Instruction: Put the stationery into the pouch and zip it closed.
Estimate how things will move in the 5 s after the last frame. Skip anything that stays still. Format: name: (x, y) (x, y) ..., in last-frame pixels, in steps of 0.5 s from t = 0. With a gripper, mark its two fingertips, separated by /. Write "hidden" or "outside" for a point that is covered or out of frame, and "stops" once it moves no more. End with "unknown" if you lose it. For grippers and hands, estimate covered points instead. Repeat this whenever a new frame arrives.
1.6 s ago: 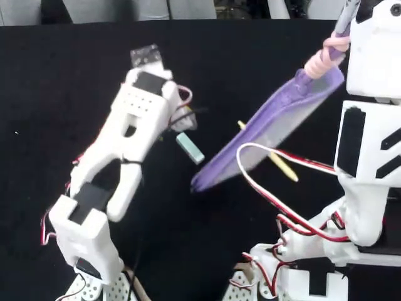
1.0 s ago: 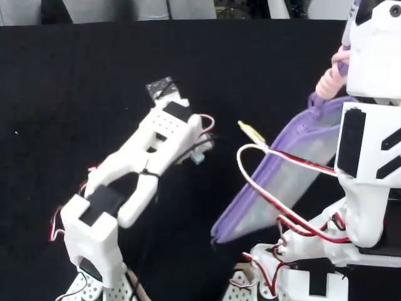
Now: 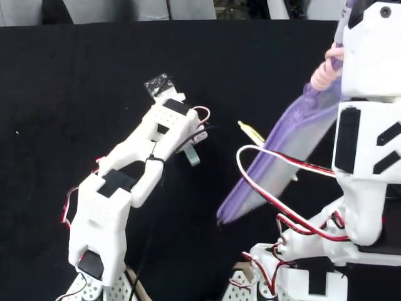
purple mesh zipper pouch: (285, 156) (232, 133) (179, 110) (164, 113) (160, 112) (162, 113) (166, 115) (169, 116) stops
mint green eraser: (189, 150) (131, 129) (73, 109) (74, 79) (76, 41) (110, 26) (153, 15) (181, 19) (185, 34) (189, 36) (195, 41)
orange and black marker: hidden hidden (209, 119) hidden hidden hidden hidden (193, 125) (186, 135) (179, 143) (178, 144)
left gripper: (190, 141)/(180, 147) (129, 121)/(121, 131) (68, 100)/(63, 114) (69, 69)/(63, 83) (70, 30)/(64, 44) (110, 19)/(101, 31) (159, 15)/(148, 23) (193, 24)/(179, 29) (199, 40)/(185, 45) (204, 43)/(185, 47) (208, 44)/(173, 44)
right gripper: outside outside outside outside (188, 105)/(198, 97) (198, 129)/(208, 120) (211, 158)/(220, 150) (218, 174)/(226, 167) (215, 173)/(222, 165) (213, 171)/(221, 164) (213, 168)/(221, 161)

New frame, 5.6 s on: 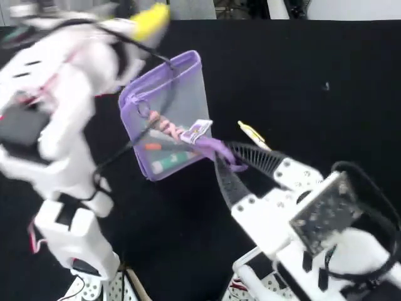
purple mesh zipper pouch: (167, 117) (179, 122) (211, 93) (341, 138) (338, 130) (344, 135) (357, 153) (358, 158) (345, 165) (288, 160) (261, 101)
mint green eraser: hidden (187, 137) (209, 118) (332, 177) (312, 161) (313, 166) (332, 189) (332, 194) (321, 198) (274, 184) (257, 129)
yellow pen: (268, 151) hidden (268, 151) (268, 151) (268, 151) (268, 151) (267, 152) (263, 153) (248, 141) (172, 77) (65, 25)
green and white glue stick: (174, 161) (175, 162) (233, 142) hidden hidden (314, 197) (332, 216) (333, 224) (327, 230) (298, 209) (280, 147)
orange and black marker: (174, 147) (182, 152) (226, 122) hidden hidden (316, 172) hidden hidden hidden (302, 209) hidden
left gripper: (165, 5)/(116, 6) (66, 0)/(16, 0) (139, 33)/(97, 34) (204, 88)/(170, 91) (247, 107)/(215, 112) (270, 120)/(241, 130) (264, 122)/(242, 137) (258, 128)/(244, 137) (239, 120)/(231, 126) (155, 59)/(149, 66) (39, 11)/(36, 18)
right gripper: (215, 151)/(224, 142) (190, 13)/(210, 3) outside outside outside outside outside outside outside outside outside

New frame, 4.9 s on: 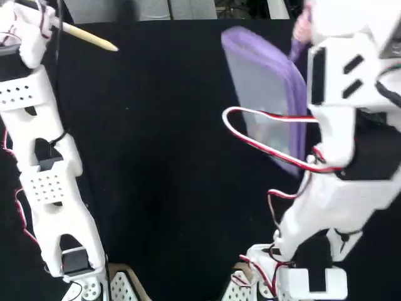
purple mesh zipper pouch: (268, 99) (231, 107) (202, 110) (182, 112) (179, 115) (181, 114) (180, 114) (180, 112) (185, 109) (210, 113) (228, 142)
mint green eraser: (266, 128) (223, 132) hidden hidden hidden hidden hidden hidden hidden hidden hidden
yellow pen: (66, 28) (59, 15) (70, 15) (128, 24) (158, 32) (152, 30) (160, 42) (175, 63) hidden (213, 61) hidden
green and white glue stick: (280, 147) hidden hidden (198, 148) (199, 148) (199, 148) (197, 146) (194, 143) (194, 143) hidden (194, 152)
orange and black marker: hidden hidden hidden (195, 135) (197, 135) (199, 135) (196, 135) (194, 134) (194, 134) hidden (207, 154)
left gripper: (41, 13)/(38, 21) (32, 4)/(28, 7) (38, 0)/(32, 2) (108, 2)/(100, 6) (148, 6)/(139, 10) (143, 4)/(134, 8) (162, 6)/(146, 8) (191, 10)/(162, 10) (197, 0)/(154, 0) outside outside
right gripper: outside outside (212, 0)/(223, 0) (226, 16)/(238, 11) (253, 26)/(264, 17) (264, 27)/(275, 19) (264, 28)/(275, 20) (264, 28)/(275, 20) (272, 34)/(282, 25) (287, 60)/(296, 47) (209, 68)/(218, 54)

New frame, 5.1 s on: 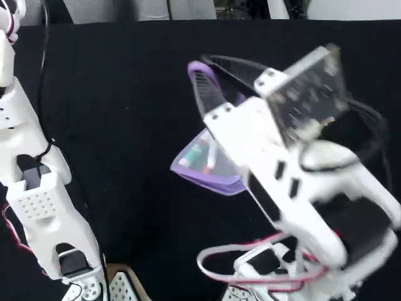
purple mesh zipper pouch: (232, 147) (231, 142) (227, 135) (216, 123) (208, 114) (187, 103) (173, 123) (169, 135) (172, 132) (186, 134) (198, 134)
yellow pen: hidden (271, 123) hidden hidden (242, 78) (208, 58) (159, 123) (128, 152) (129, 134) (150, 130) (168, 124)
right gripper: (194, 69)/(202, 56) (159, 35)/(172, 25) (170, 14)/(182, 4) (108, 7)/(119, 1) (66, 5)/(76, 0) (38, 32)/(46, 20) (79, 47)/(87, 31) (142, 25)/(154, 12) (184, 10)/(196, 2) (228, 5)/(240, 1) (266, 0)/(278, 0)

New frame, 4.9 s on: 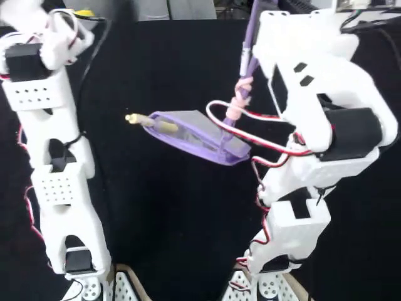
purple mesh zipper pouch: (197, 136) (204, 126) (206, 124) (206, 124) (206, 124) (207, 124) (222, 131) (228, 136) stops
yellow pen: (167, 127) (171, 111) (172, 108) (172, 108) (172, 108) (173, 108) (184, 121) (186, 131) stops
orange and black marker: hidden (212, 123) (212, 123) (212, 123) (212, 123) (213, 123) (224, 130) (228, 135) stops
left gripper: (91, 11)/(56, 13) (120, 2)/(77, 2) (112, 38)/(66, 51) (140, 86)/(99, 94) (172, 107)/(134, 104) (186, 98)/(147, 95) (211, 100)/(173, 93) (207, 100)/(188, 95) (201, 92)/(195, 90) (210, 89)/(200, 85) (213, 98)/(188, 89)

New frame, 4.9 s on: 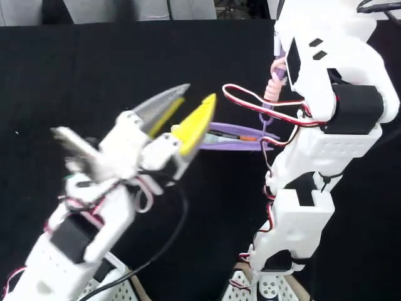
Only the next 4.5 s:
purple mesh zipper pouch: (227, 136) (225, 138) (223, 140) (220, 146) (216, 146) (211, 148) (205, 150) stops
mint green eraser: (207, 138) (206, 139) (204, 141) (199, 146) (198, 148) (190, 151) (183, 155) stops
yellow pen: (185, 131) (183, 135) (180, 138) (175, 141) (175, 144) (167, 150) (159, 156) (152, 159) (162, 163) (170, 165)
green and white glue stick: (216, 132) (214, 133) (212, 136) (208, 142) (207, 142) hidden hidden hidden hidden hidden
orange and black marker: (226, 134) (225, 135) (221, 138) (210, 145) (207, 145) (203, 146) (198, 147) stops
left gripper: (216, 94)/(190, 85) (201, 115)/(182, 108) (189, 132)/(174, 126) (186, 135)/(171, 128) (187, 136)/(173, 130) (177, 136)/(167, 131) (168, 136)/(160, 133) (151, 137)/(145, 134) (179, 154)/(163, 144) (200, 150)/(186, 141)

